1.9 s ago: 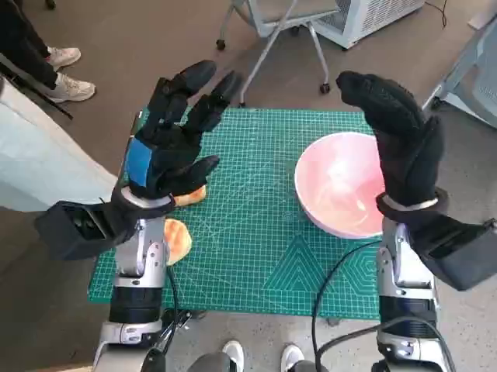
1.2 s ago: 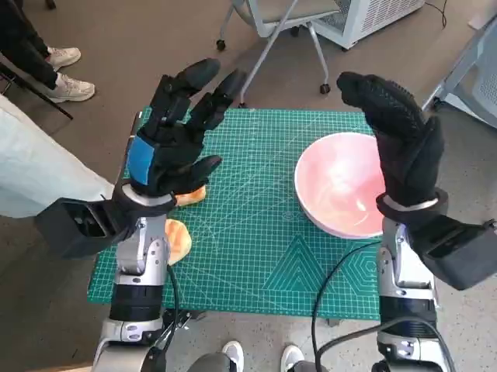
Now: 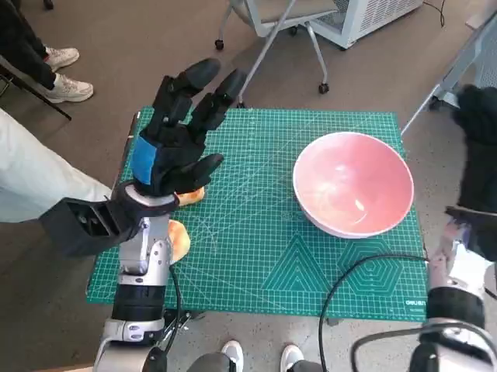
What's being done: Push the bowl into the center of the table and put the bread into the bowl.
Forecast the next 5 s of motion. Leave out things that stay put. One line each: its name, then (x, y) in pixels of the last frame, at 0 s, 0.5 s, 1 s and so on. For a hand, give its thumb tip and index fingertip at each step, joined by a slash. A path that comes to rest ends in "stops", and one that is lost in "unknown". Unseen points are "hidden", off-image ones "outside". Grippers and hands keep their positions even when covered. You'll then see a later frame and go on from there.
pink bowl: (353, 185) (353, 185) (353, 185) (346, 185) (325, 185) (304, 187) (281, 188) (276, 189) stops
left robot hand: (222, 157)/(244, 73) (223, 157)/(243, 74) (222, 157)/(241, 73) (218, 157)/(235, 74) (210, 160)/(224, 77) (200, 164)/(211, 81) (193, 167)/(203, 85) (193, 168)/(203, 87) (196, 166)/(206, 85) (218, 157)/(229, 77) (235, 153)/(253, 63)
right robot hand: (495, 112)/(461, 90) (493, 140)/(469, 122) (474, 152)/(441, 141) (450, 151)/(414, 144) (423, 141)/(388, 134) (401, 133)/(365, 128) (377, 122)/(341, 119) (372, 121)/(335, 118) (408, 101)/(367, 94) (418, 76)/(355, 57) (423, 92)/(339, 61)

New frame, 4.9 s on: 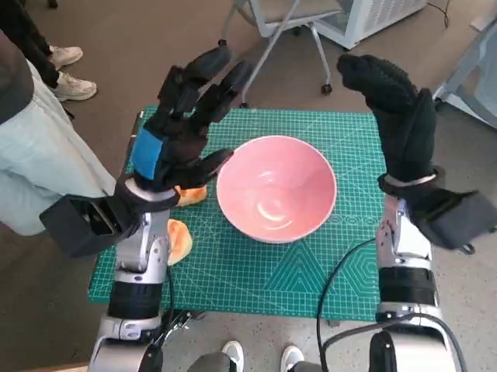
left robot hand: (232, 152)/(249, 64) (245, 155)/(266, 60) (245, 153)/(267, 59) (216, 157)/(227, 66) (187, 160)/(187, 74) (164, 164)/(158, 85) (171, 169)/(173, 109) (176, 176)/(183, 129) (179, 186)/(185, 143) (181, 197)/(187, 157) (181, 200)/(190, 166)
right robot hand: (426, 89)/(342, 58) (414, 105)/(326, 71) (408, 104)/(322, 72) (413, 105)/(326, 72) (418, 106)/(331, 73) (422, 107)/(334, 73) (423, 108)/(335, 75) (423, 109)/(336, 77) (422, 110)/(335, 78) (421, 112)/(334, 80) (417, 115)/(333, 83)

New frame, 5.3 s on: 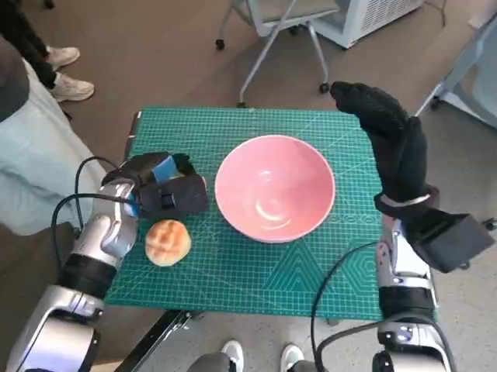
long ridged bread: (178, 187) (183, 165) (194, 152) (222, 160) (255, 174) (265, 187) (261, 199) (264, 200) (267, 203) stops
left robot hand: (180, 199)/(193, 170) (176, 182)/(200, 146) (189, 173)/(212, 129) (215, 180)/(242, 138) (243, 190)/(276, 154) (252, 199)/(291, 158) (246, 207)/(294, 153) (195, 208)/(241, 144) (146, 233)/(196, 163) (134, 256)/(188, 189) (139, 269)/(194, 207)
right robot hand: (415, 117)/(332, 85) (413, 118)/(330, 87) (414, 118)/(331, 86) (417, 119)/(333, 88) (420, 121)/(337, 90) (421, 123)/(338, 91) (422, 126)/(339, 92) (422, 129)/(340, 97) stops

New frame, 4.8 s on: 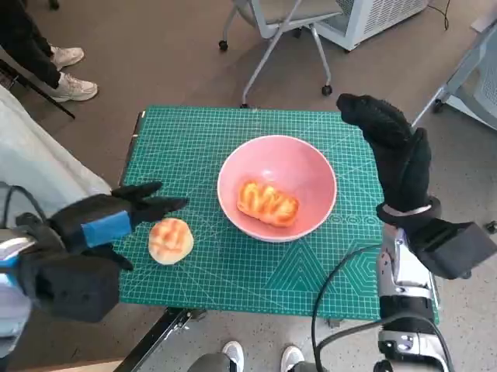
round bread bun: (169, 242) (169, 242) (169, 242) (165, 241) (161, 240) (162, 227) (164, 211) (167, 195) (212, 152) (259, 147) (267, 158)
left robot hand: (132, 267)/(188, 202) (148, 271)/(203, 215) (160, 267)/(214, 219) (160, 257)/(202, 226) (160, 248)/(190, 233) (161, 233)/(190, 221) (163, 217)/(192, 205) (165, 202)/(194, 188) (208, 160)/(243, 151) (256, 153)/(292, 150) (260, 161)/(306, 143)
right robot hand: (421, 129)/(339, 98) (419, 128)/(339, 98) (422, 129)/(341, 99) (423, 129)/(342, 100) (425, 129)/(343, 100) (425, 130)/(343, 100) (425, 130)/(343, 100) (424, 130)/(343, 101) (426, 130)/(345, 102) (432, 137)/(350, 106) (439, 138)/(356, 105)

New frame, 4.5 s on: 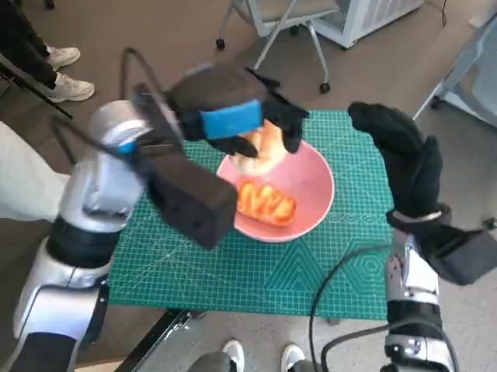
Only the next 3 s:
round bread bun: (259, 147) (267, 158) (275, 169) (283, 181) (290, 182) stops
left robot hand: (256, 153)/(292, 150) (260, 161)/(306, 143) (265, 168)/(319, 136) (269, 175)/(333, 129) (266, 153)/(299, 56) (251, 144)/(265, 42) (239, 138)/(238, 32)
right robot hand: (432, 137)/(350, 106) (439, 138)/(356, 105) (445, 139)/(363, 105) (452, 140)/(369, 104) (464, 133)/(374, 95) (457, 122)/(364, 80) (452, 112)/(356, 68)

